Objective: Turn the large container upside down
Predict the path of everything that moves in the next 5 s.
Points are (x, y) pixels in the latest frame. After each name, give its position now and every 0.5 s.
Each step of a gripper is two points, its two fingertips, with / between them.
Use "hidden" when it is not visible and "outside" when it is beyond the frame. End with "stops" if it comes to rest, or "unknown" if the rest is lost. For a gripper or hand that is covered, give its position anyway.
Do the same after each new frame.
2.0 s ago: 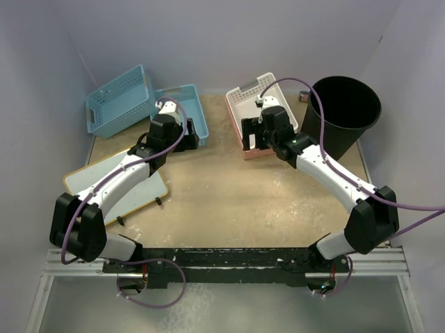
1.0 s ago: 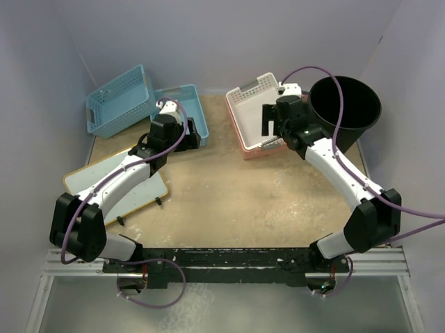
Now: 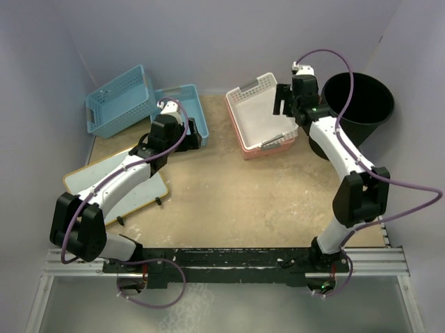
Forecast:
white perforated basket: (261, 114) (260, 112) (266, 81) (256, 92) (245, 104) (235, 116) (228, 119) (218, 103) (211, 96) (211, 98) (211, 105)
robot's left gripper: (181, 140)/(201, 138) (181, 140)/(201, 138) (183, 121)/(203, 118) (191, 110)/(210, 105) (202, 118)/(217, 115) (209, 122)/(210, 122) (201, 119)/(203, 118) (189, 108)/(191, 108) (185, 110)/(186, 109) (184, 114)/(185, 113) (185, 115)/(195, 109)
robot's right gripper: (279, 107)/(300, 108) (285, 109)/(286, 108) (296, 85)/(296, 85) (280, 112)/(280, 112) (270, 114)/(270, 114) (262, 115)/(269, 114) (255, 111)/(275, 104) (221, 128)/(235, 114) (192, 144)/(206, 133) (192, 145)/(195, 143) (203, 143)/(203, 143)

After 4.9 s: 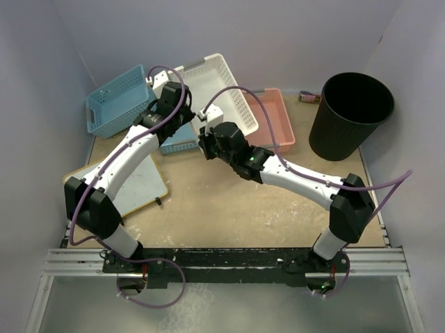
white perforated basket: (212, 102) (206, 118) (201, 134) (204, 154) (214, 174) (223, 181) (230, 180) (232, 181) (232, 181) (229, 196) (229, 197)
pink perforated basket: (263, 121) (263, 121) (263, 121) (263, 121) (263, 121) (263, 121) (263, 121) (263, 121) (263, 121) (263, 121) (251, 116)
robot's left gripper: (186, 114)/(190, 111) (186, 102)/(203, 96) (171, 88)/(190, 81) (166, 86)/(184, 78) (169, 86)/(187, 79) (173, 88)/(191, 81) (178, 92)/(196, 85) (205, 117)/(222, 113) (223, 136)/(240, 136) (209, 160)/(227, 162) (181, 132)/(201, 130)
robot's right gripper: (200, 142)/(200, 142) (207, 142)/(207, 142) (218, 139)/(218, 139) (227, 165)/(227, 165) (243, 178)/(243, 178) (255, 181)/(255, 181) (268, 185)/(275, 190) (276, 168)/(290, 172) (276, 162)/(292, 166) (255, 139)/(272, 140) (235, 131)/(241, 130)

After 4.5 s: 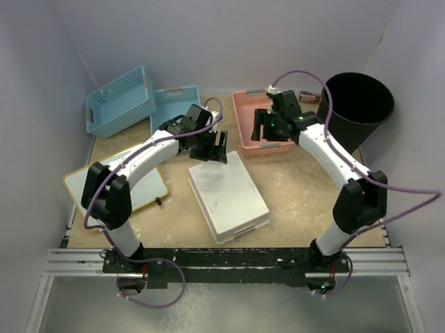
pink perforated basket: (263, 121) (250, 116) (237, 110) (233, 109) (236, 111) (240, 112) (241, 112) (241, 112) (238, 111) (224, 114) (230, 114)
robot's left gripper: (208, 159)/(226, 161) (181, 133)/(201, 130) (173, 132)/(193, 128) (169, 125)/(189, 121) (173, 126)/(193, 122) (176, 127)/(197, 124) (187, 126)/(206, 122) (206, 126)/(222, 119) (218, 120)/(231, 112) (208, 112)/(220, 103) (209, 105)/(221, 96)
robot's right gripper: (253, 138)/(269, 138) (236, 131)/(241, 131) (229, 118)/(229, 118) (222, 107)/(222, 107) (231, 105)/(239, 111) (241, 104)/(256, 109) (250, 100)/(259, 103) (254, 101)/(254, 101) (249, 101)/(249, 101) (235, 99)/(235, 99) (245, 105)/(245, 105)

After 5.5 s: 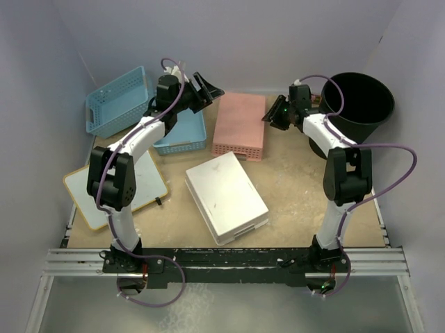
pink perforated basket: (239, 126) (250, 126) (250, 126) (250, 126) (250, 126) (234, 123) (233, 123) (232, 123) (226, 121) stops
large black bucket: (351, 114) (351, 114) (347, 116) (342, 118) (316, 102) (284, 94) (277, 103) (274, 115) (273, 116) (282, 116) (293, 118)
robot's left gripper: (212, 101)/(223, 92) (223, 117)/(239, 112) (220, 122)/(236, 118) (219, 122)/(235, 119) (225, 114)/(238, 108) (219, 109)/(230, 101) (227, 105)/(234, 97) (231, 105)/(239, 96) (232, 94)/(241, 87) (243, 97)/(253, 91) (249, 92)/(258, 87)
robot's right gripper: (264, 119)/(271, 124) (301, 87)/(326, 92) (309, 101)/(327, 100) (318, 99)/(318, 99) (310, 78)/(310, 78) (287, 72)/(287, 72) (294, 84)/(294, 84) (303, 115)/(304, 116) (295, 133)/(299, 137) (293, 150)/(297, 153) (296, 151)/(298, 154)

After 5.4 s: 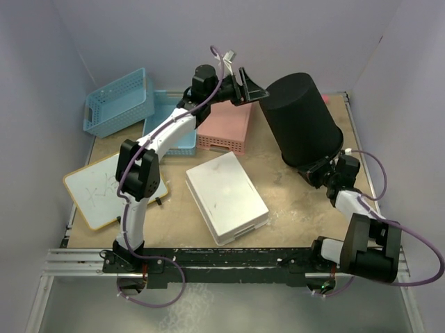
pink perforated basket: (225, 121) (225, 121) (225, 121) (225, 121) (225, 121) (225, 121) (225, 121) (239, 122) (273, 126) (279, 127) (279, 127)
large black bucket: (301, 120) (301, 126) (312, 126) (325, 125) (334, 124) (339, 123) (344, 122) (348, 122) (353, 123) stops
robot's left gripper: (259, 97)/(268, 93) (257, 100)/(267, 96) (255, 102)/(266, 98) (236, 105)/(251, 102) (199, 108)/(217, 103) (202, 112)/(220, 108) (202, 110)/(221, 107) (209, 114)/(227, 112) (256, 129)/(271, 128) (201, 102)/(219, 99) (158, 111)/(178, 106)
robot's right gripper: (297, 168)/(298, 170) (303, 171)/(305, 176) (306, 170)/(307, 177) (309, 164)/(312, 172) (272, 157)/(284, 159) (287, 125)/(303, 127) (301, 128)/(317, 132) (298, 122)/(315, 127) (296, 120)/(313, 125) (254, 133)/(271, 131) (197, 189)/(209, 175)

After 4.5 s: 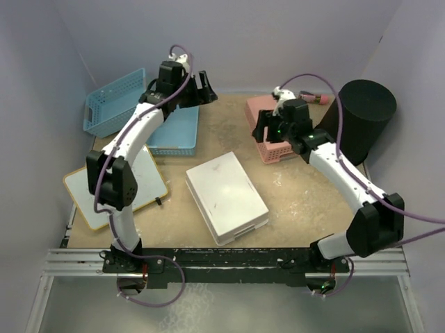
white perforated basket: (227, 198) (227, 198) (257, 194) (271, 191) (291, 206) (307, 210) (318, 207) stops
blue perforated basket: (172, 123) (172, 123) (172, 123) (172, 123) (172, 123) (172, 123) (172, 123) (192, 121) (225, 124) (240, 131) (229, 135)
blue perforated basket: (119, 103) (119, 103) (119, 103) (119, 103) (119, 103) (119, 103) (119, 103) (121, 109) (122, 113) stops
robot's left gripper: (200, 102)/(218, 98) (157, 111)/(178, 106) (156, 112)/(176, 106) (161, 111)/(181, 105) (161, 114)/(181, 108) (171, 116)/(190, 111) (187, 127)/(205, 126) (206, 130)/(208, 130) (238, 119)/(239, 118) (239, 129)/(238, 128) (211, 134)/(212, 129)
robot's right gripper: (254, 133)/(270, 132) (197, 189)/(208, 176) (225, 189)/(238, 175) (217, 180)/(233, 166) (223, 183)/(238, 174) (251, 175)/(270, 169) (262, 188)/(280, 184) (259, 170)/(278, 168) (270, 147)/(291, 147) (278, 132)/(299, 134) (274, 133)/(294, 134)

